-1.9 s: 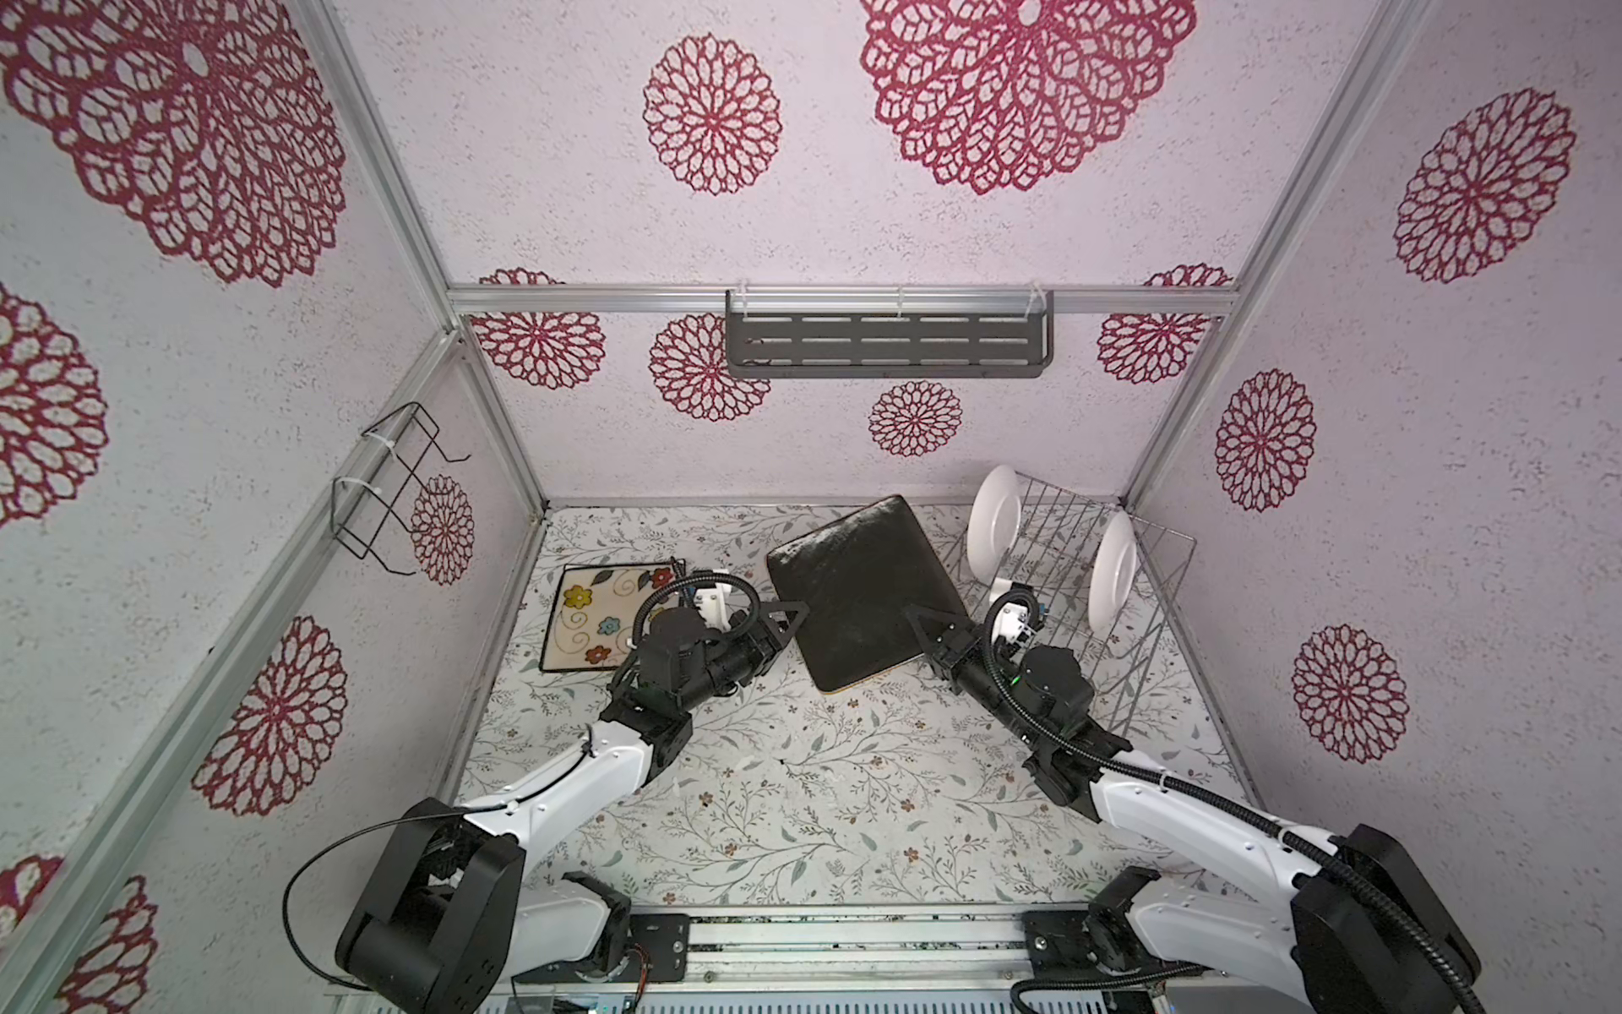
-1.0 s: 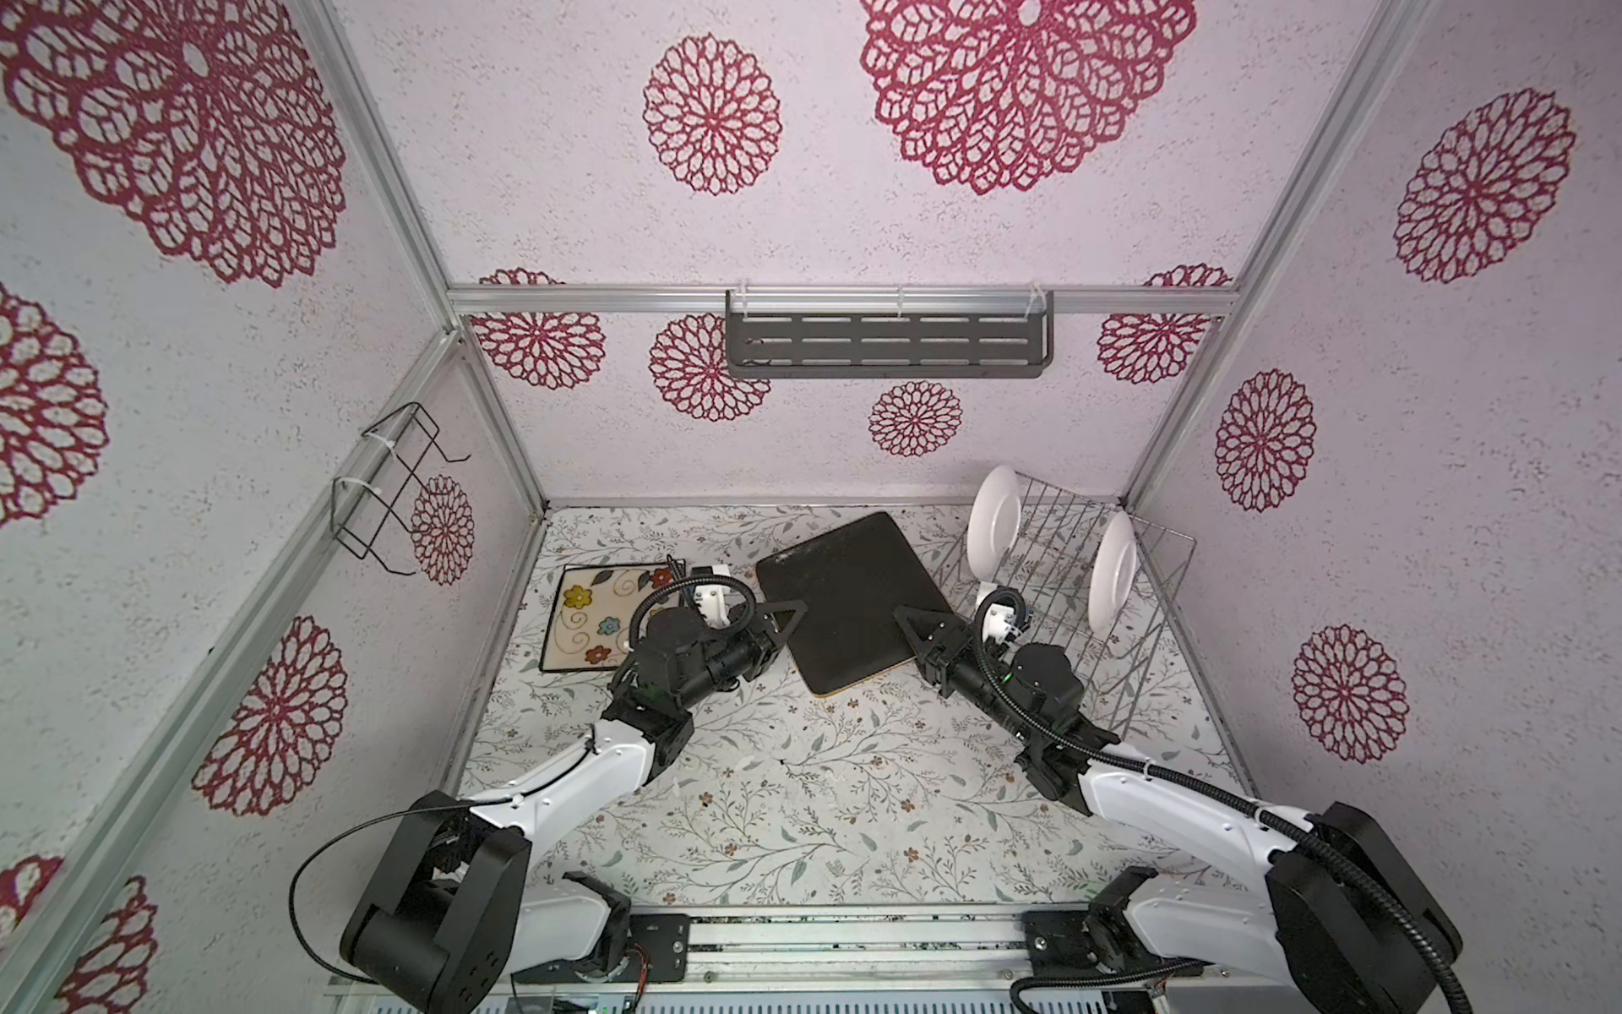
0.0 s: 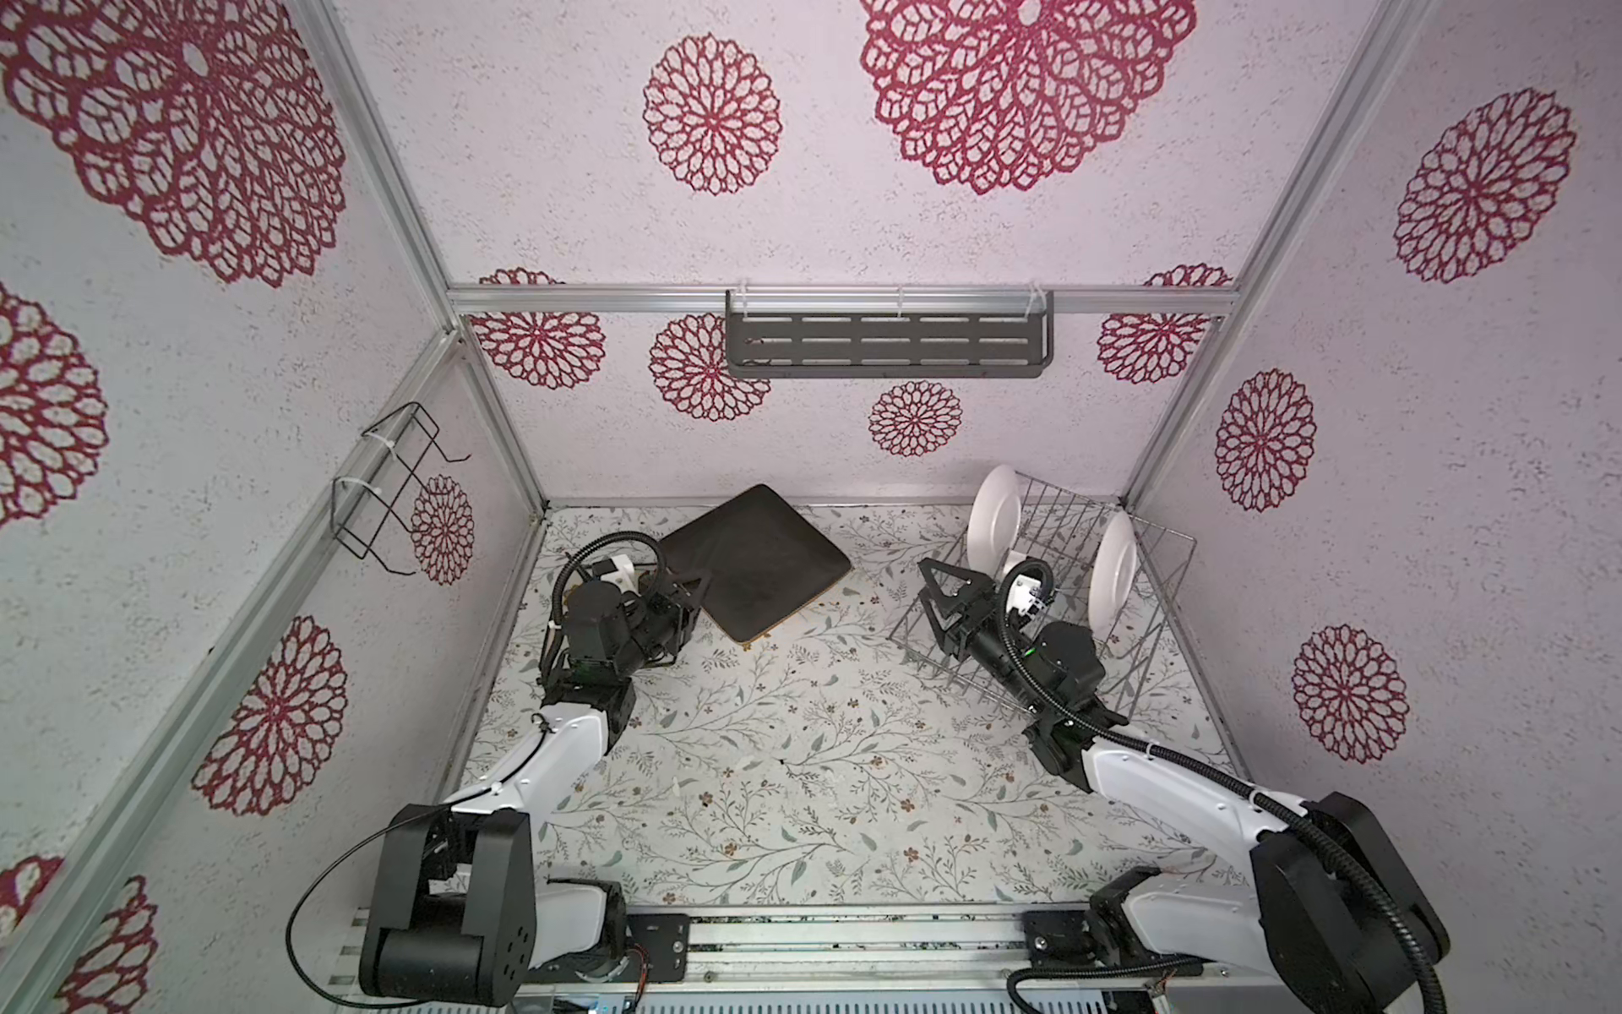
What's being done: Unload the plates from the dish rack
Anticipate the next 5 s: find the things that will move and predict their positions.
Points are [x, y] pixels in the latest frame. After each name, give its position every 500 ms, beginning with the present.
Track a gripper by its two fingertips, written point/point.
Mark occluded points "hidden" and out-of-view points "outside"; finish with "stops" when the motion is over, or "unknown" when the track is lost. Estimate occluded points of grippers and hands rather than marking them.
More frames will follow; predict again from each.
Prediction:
black square plate: [753, 560] [692, 558] [656, 593] [634, 604] [615, 613] stops
robot's left gripper: [707, 579]/[707, 573] [656, 584]/[656, 577] [626, 624]/[627, 617] [592, 637]/[592, 630] [590, 643]/[589, 636] [586, 646]/[586, 639] [586, 648]/[585, 641] [586, 640]/[583, 621] [592, 655]/[589, 616] [597, 656]/[596, 607] [598, 667]/[600, 613]
robot's right gripper: [922, 563]/[922, 591] [914, 569]/[924, 599] [880, 583]/[906, 607] [832, 589]/[864, 609] [813, 598]/[847, 618] stops

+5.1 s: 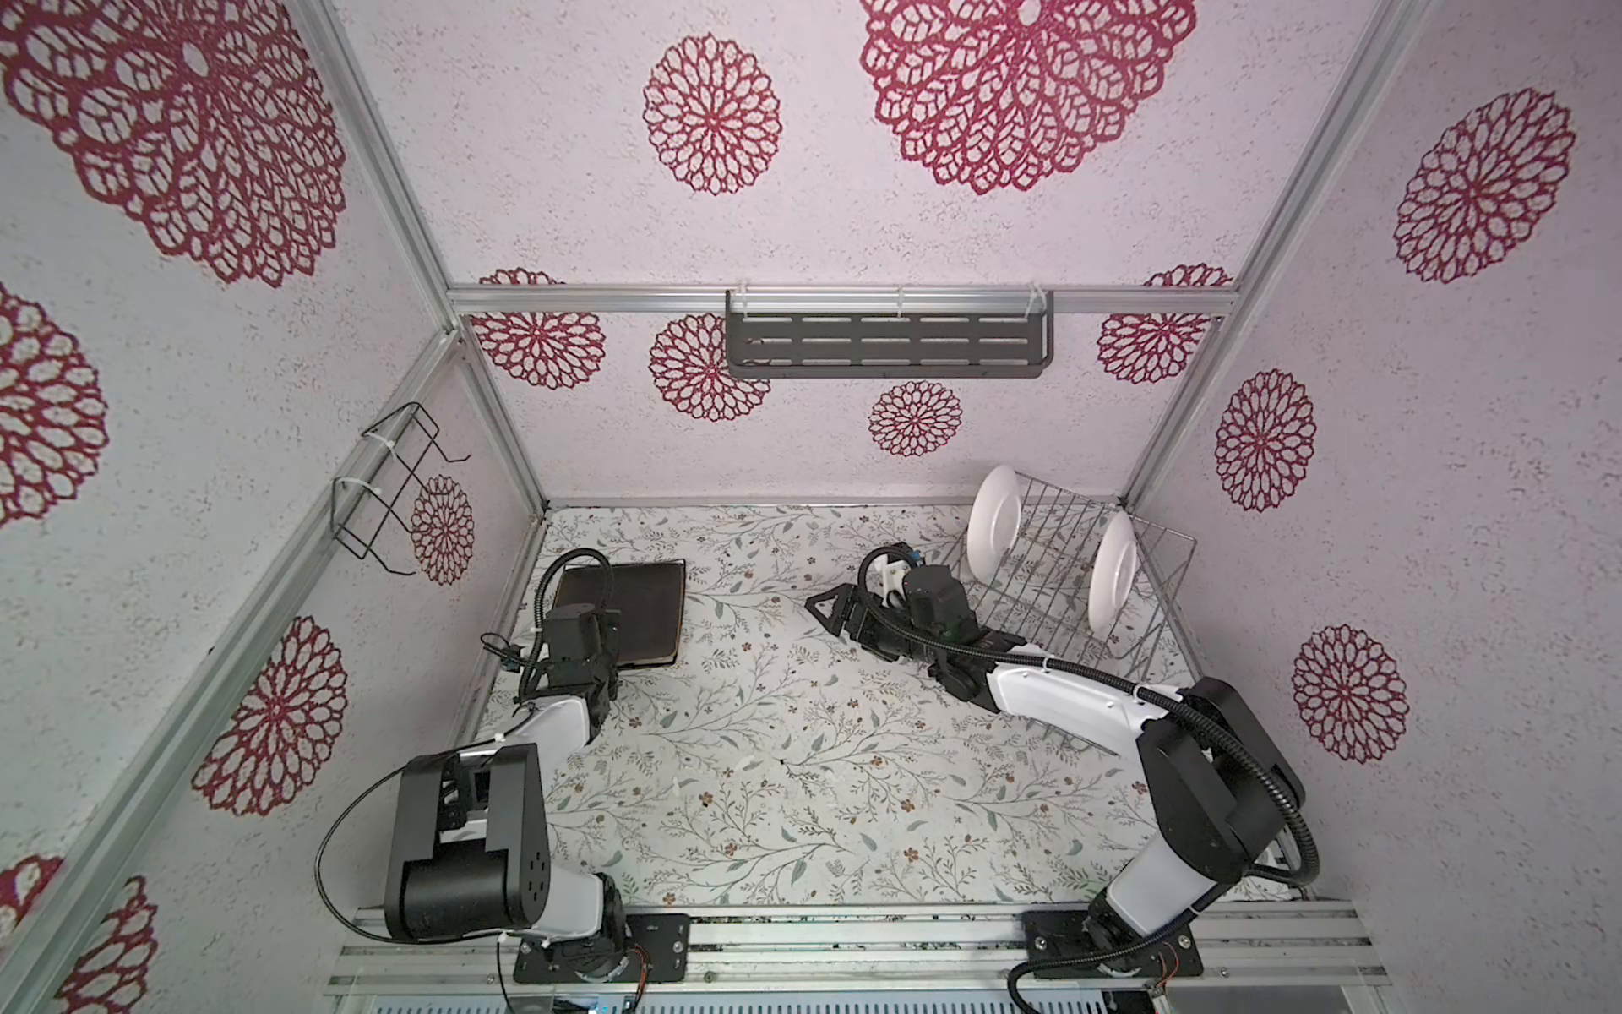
robot's left gripper: [598, 668]/[599, 612] [594, 665]/[595, 608] [620, 609]/[639, 556] [661, 620]/[686, 573] [666, 620]/[691, 573] stops
robot's right gripper: [807, 605]/[844, 625] [817, 610]/[858, 628] [865, 597]/[925, 605] [969, 571]/[1040, 583] [993, 564]/[1058, 565] [966, 525]/[1024, 526] [964, 517]/[1009, 521] [976, 513]/[1006, 518] [985, 519]/[1003, 522] [998, 518]/[1006, 519] [1000, 518]/[1006, 519]

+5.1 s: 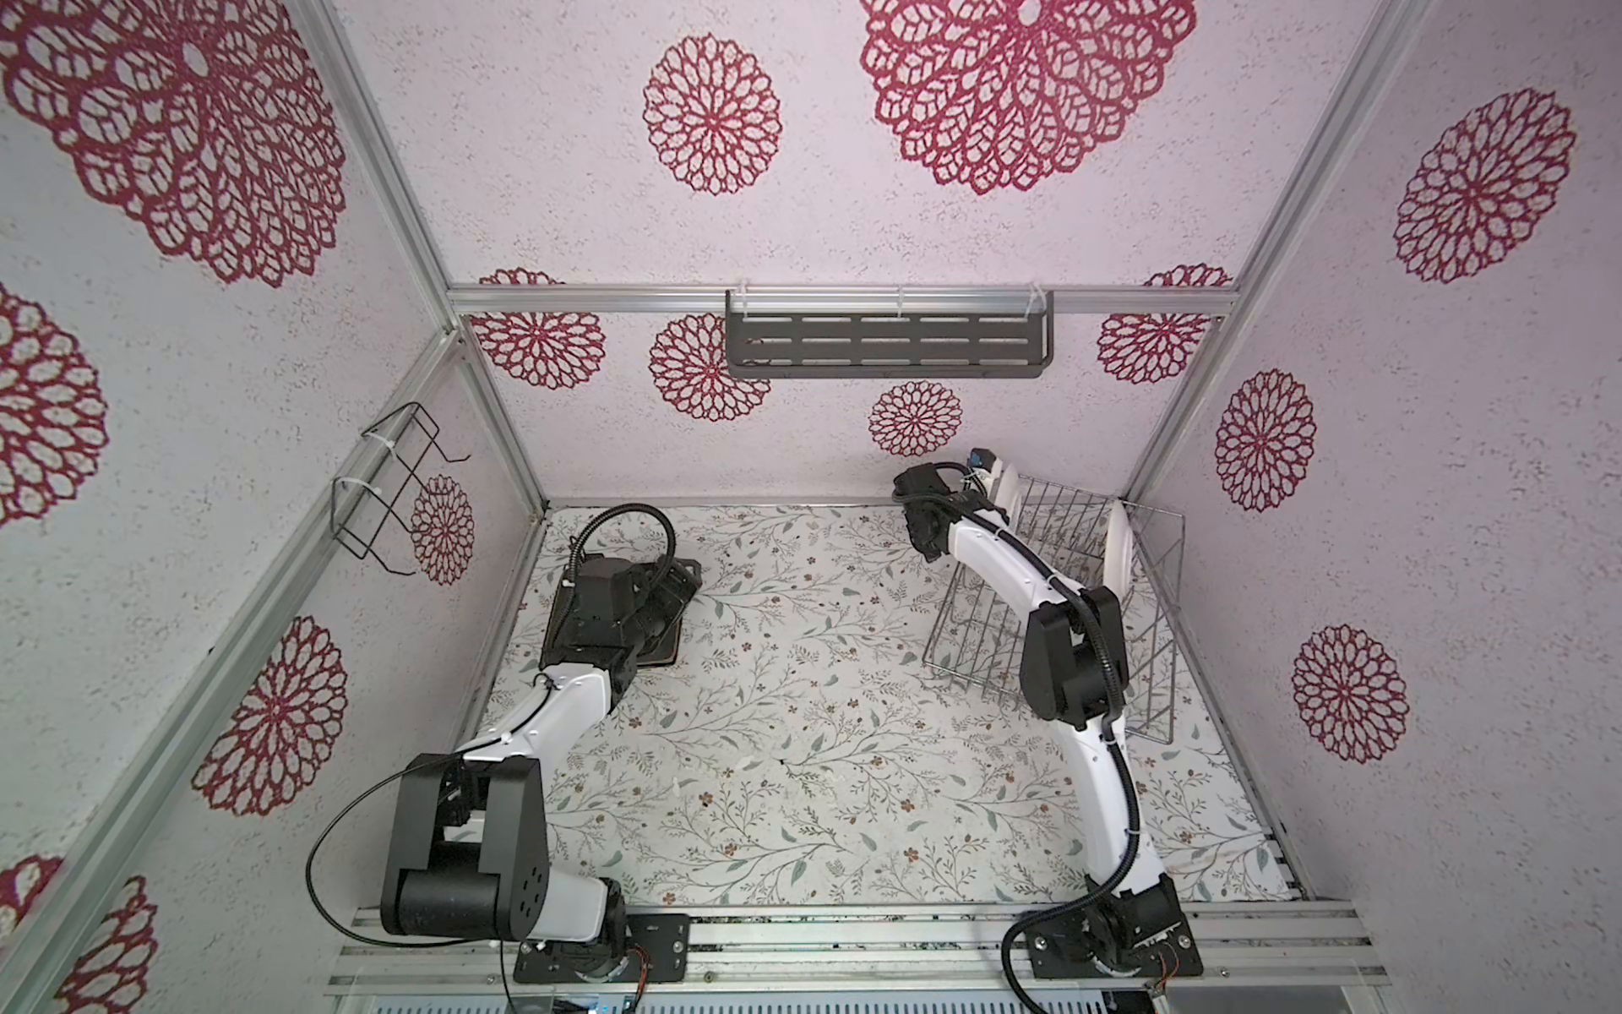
white plate with red characters: [1004, 525] [1002, 525] [997, 521] [998, 481] [1002, 483] [1006, 497] [986, 545] [961, 586] [943, 590] [925, 595] [914, 599]
robot's left gripper: [671, 610]/[698, 565] [670, 609]/[698, 563] [668, 605]/[695, 559] [667, 604]/[694, 558] [674, 600]/[703, 555] [710, 607]/[742, 566] [769, 616]/[805, 582] [799, 610]/[834, 581] [830, 628]/[861, 604] [841, 629]/[864, 612] [853, 619]/[864, 609]
robot's right gripper: [1000, 519]/[1006, 520] [1000, 521]/[1006, 523] [996, 518]/[1002, 519] [1007, 480]/[1013, 482] [1001, 490]/[1007, 491] [1035, 524]/[1042, 527] [1025, 577]/[1031, 580] [999, 618]/[1003, 622] [975, 626]/[979, 630] [958, 629]/[961, 632] [953, 633]/[956, 636]

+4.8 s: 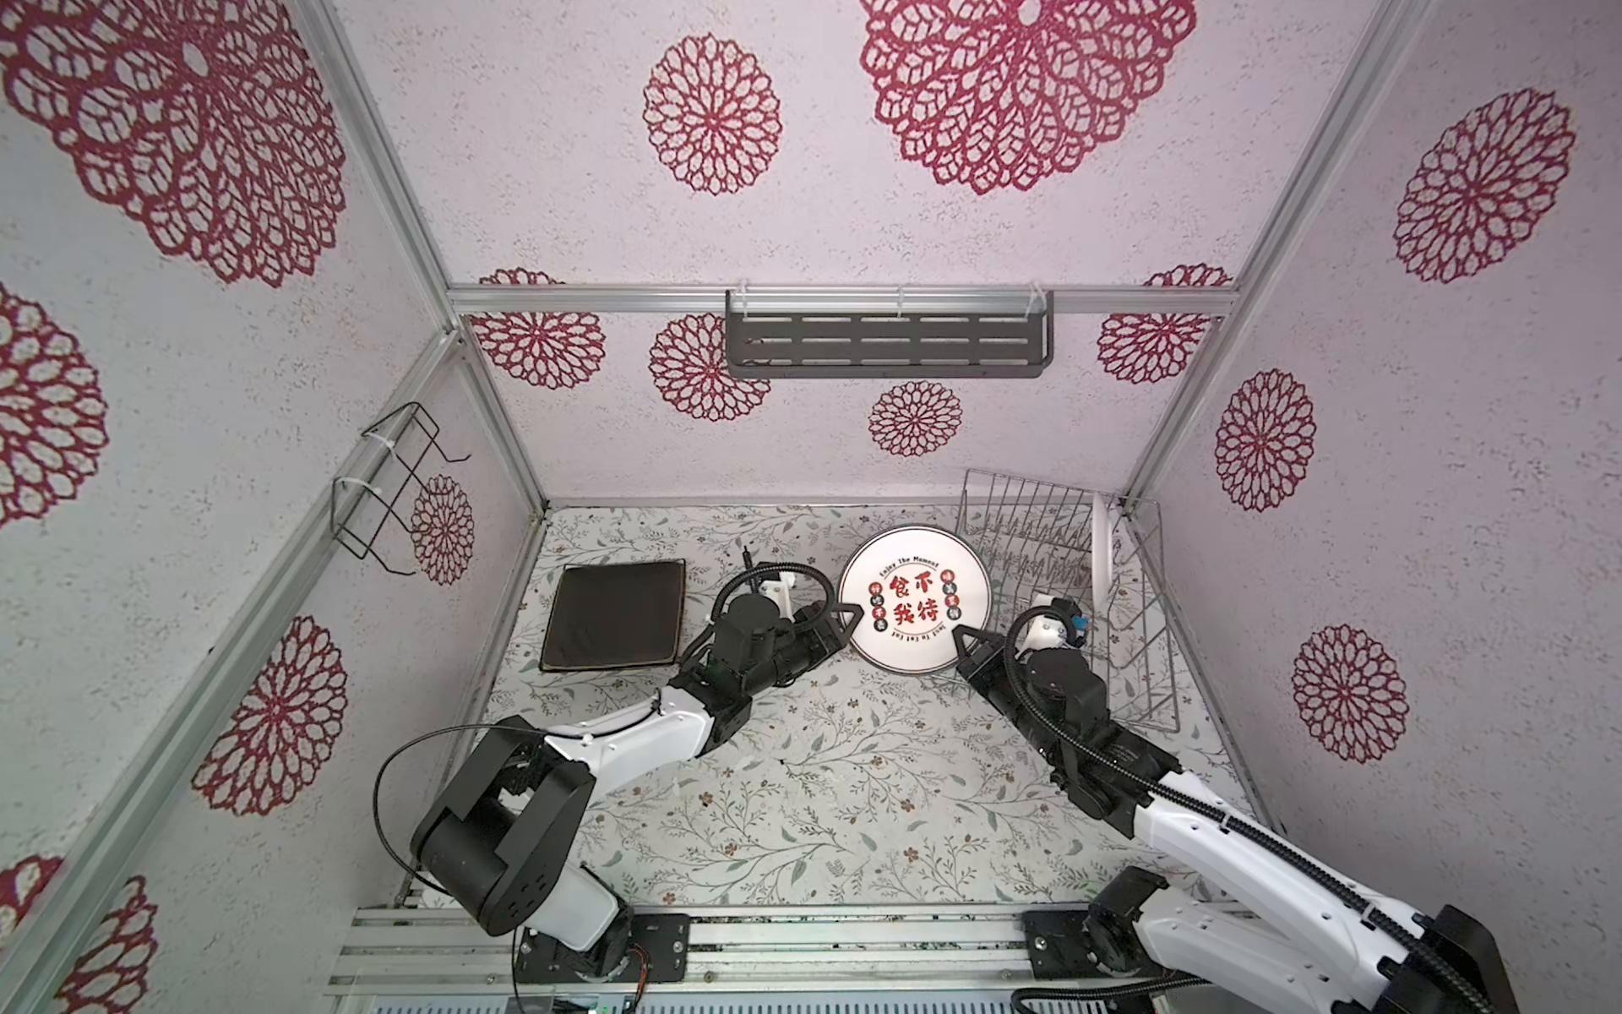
white plate with red characters: [915, 598] [913, 600] [901, 599] [872, 594] [843, 590] [831, 598] [833, 601] [828, 607] stops
robot's left gripper: [847, 624]/[862, 612] [858, 612]/[862, 607] [855, 613]/[858, 611] [817, 613]/[819, 610] [783, 588]/[785, 585] [785, 606]/[787, 603] [788, 606]/[791, 603] [783, 614]/[786, 611] [777, 617]/[785, 609] stops
robot's right gripper: [954, 631]/[957, 634] [954, 632]/[957, 635] [953, 617]/[969, 637] [965, 621]/[987, 647] [962, 606]/[1003, 628] [951, 618]/[999, 636] [956, 633]/[1005, 651] stops

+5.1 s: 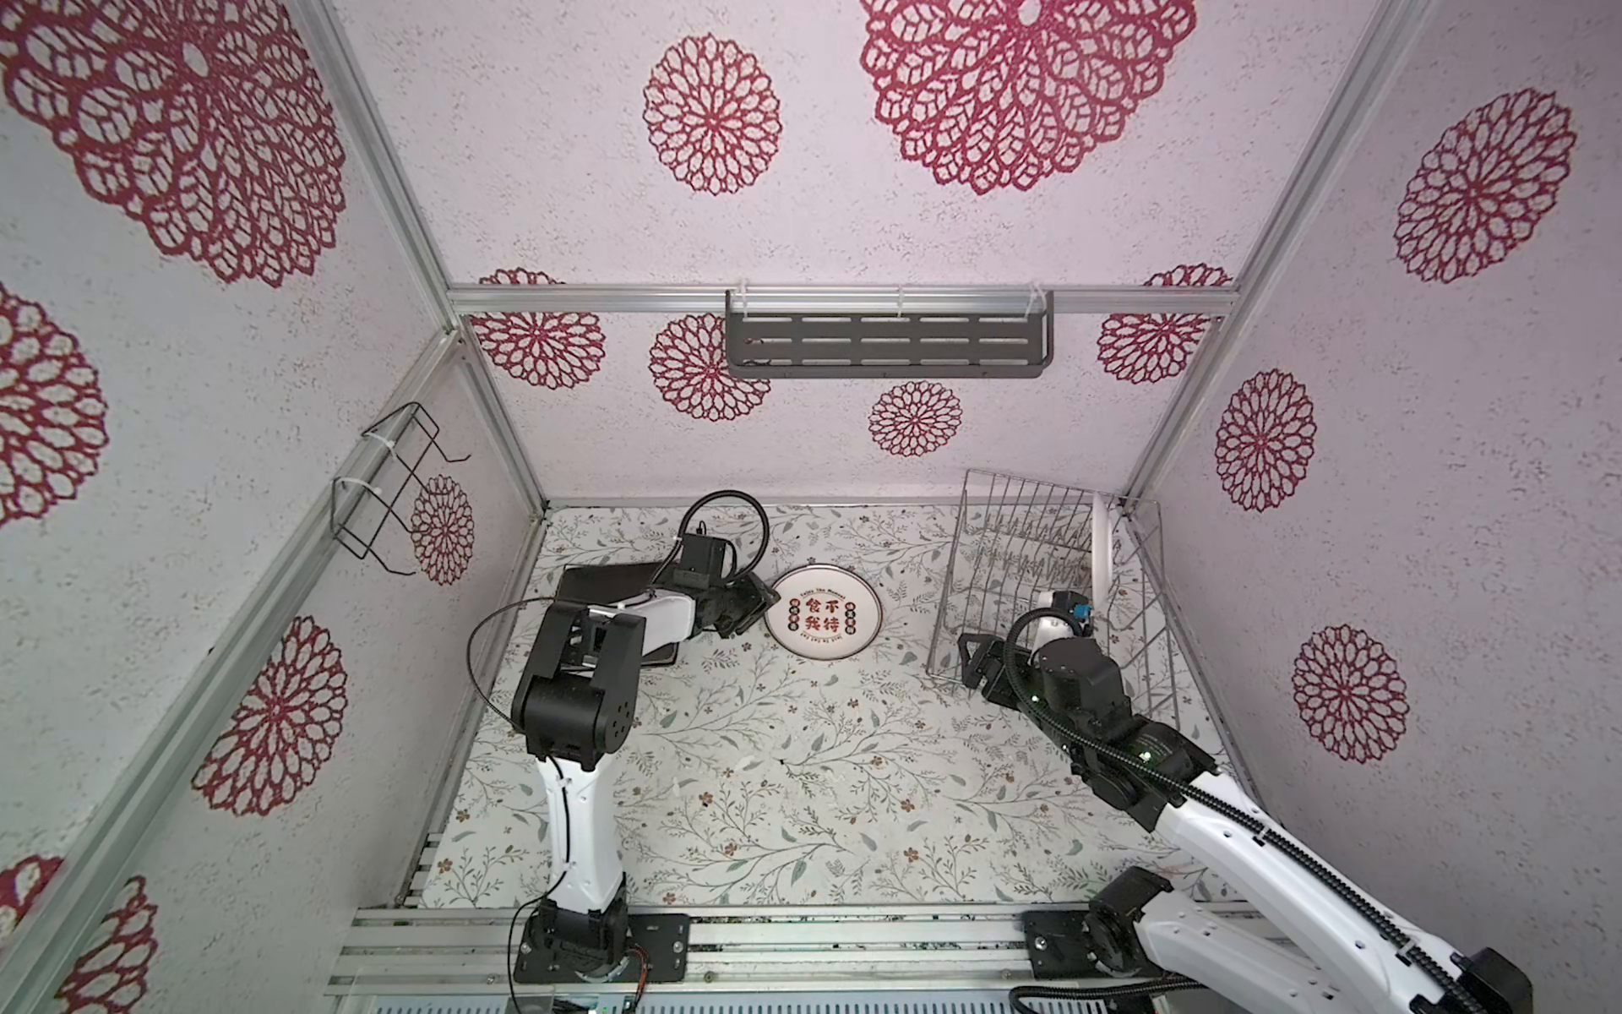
robot's right gripper: [961, 640]/[1011, 658] [974, 641]/[1030, 659] [1023, 610]/[1090, 626] [1048, 585]/[1101, 591] [1060, 555]/[1106, 556] [1067, 544]/[1104, 540] [1088, 540]/[1119, 538] [1095, 544]/[1124, 543] [1098, 552]/[1120, 552] [1106, 541]/[1118, 541] [1110, 544]/[1117, 544]

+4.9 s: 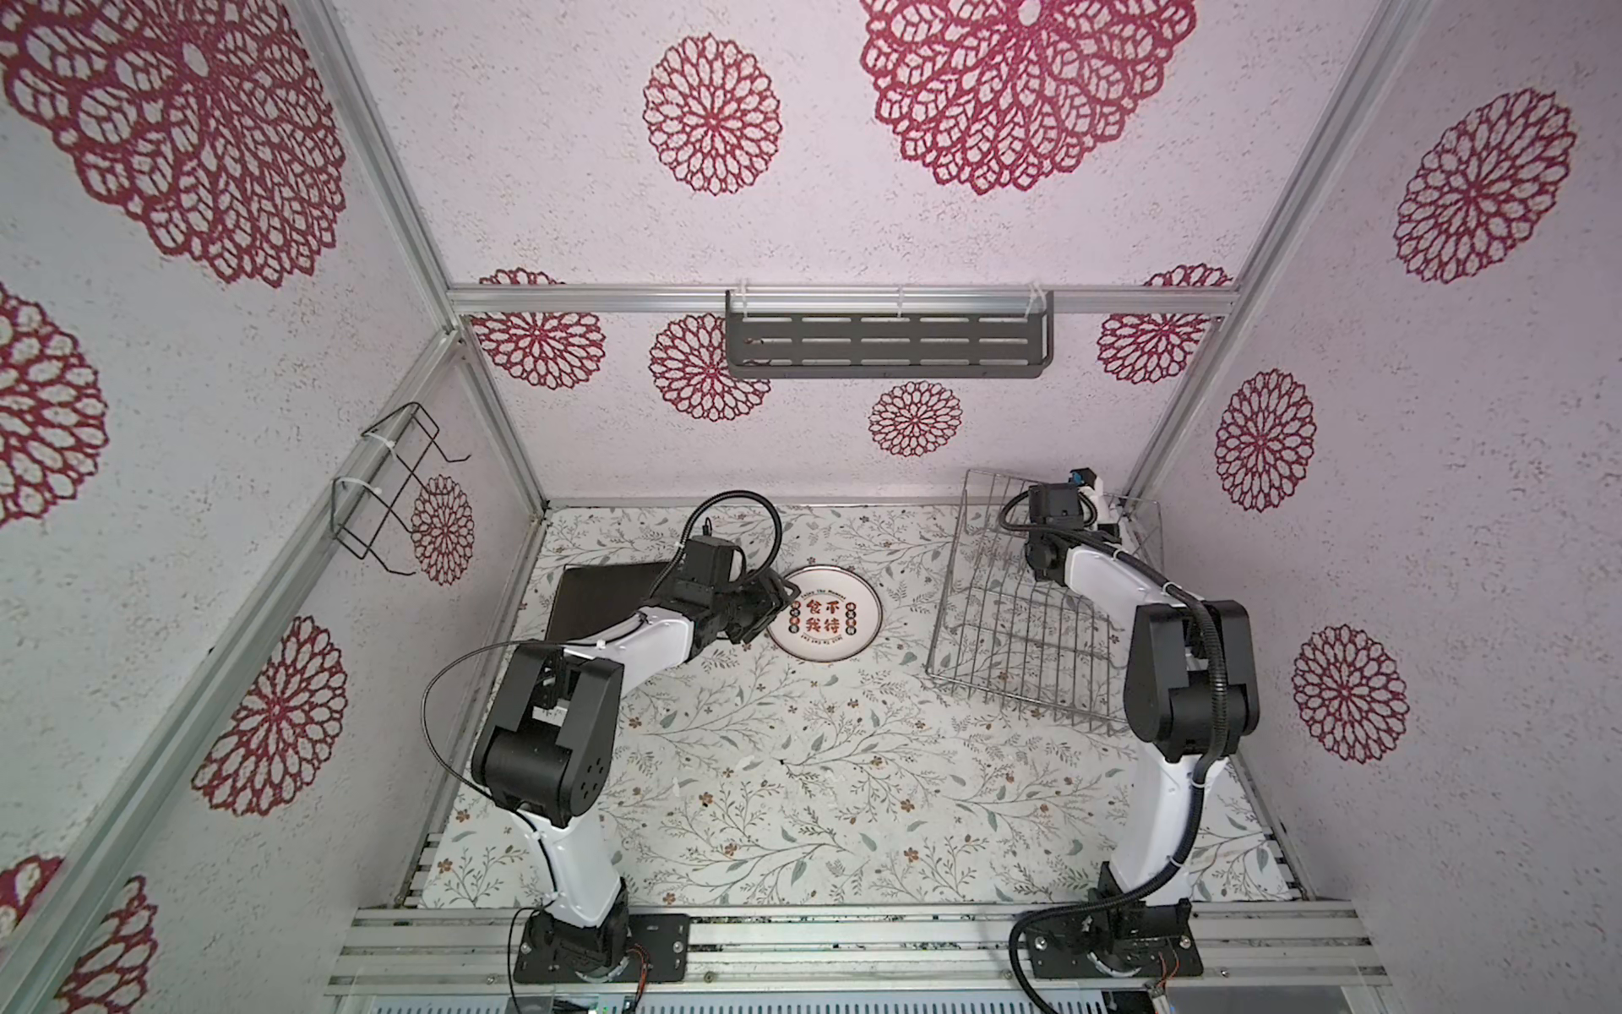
green-rimmed white plate: [1102, 553] [1102, 553] [1104, 549] [1110, 533] [1116, 522] [1111, 528] [1074, 552] [998, 588] [951, 622] [919, 628] [913, 622]
robot's left gripper: [775, 614]/[799, 590] [775, 615]/[798, 592] [775, 608]/[798, 584] [774, 607]/[797, 583] [767, 602]/[791, 578] [768, 604]/[794, 582] [788, 620]/[816, 601] [800, 604]/[828, 584] [820, 603]/[844, 584] [838, 621]/[862, 602] [839, 624]/[859, 607]
robot's right gripper: [1110, 544]/[1117, 544] [1111, 544]/[1117, 544] [1111, 542]/[1117, 541] [1118, 529]/[1124, 529] [1122, 519]/[1129, 519] [1132, 522]/[1141, 523] [1105, 574]/[1113, 576] [1029, 609]/[1034, 612] [981, 645]/[985, 648] [952, 649]/[956, 652] [942, 639]/[945, 642]

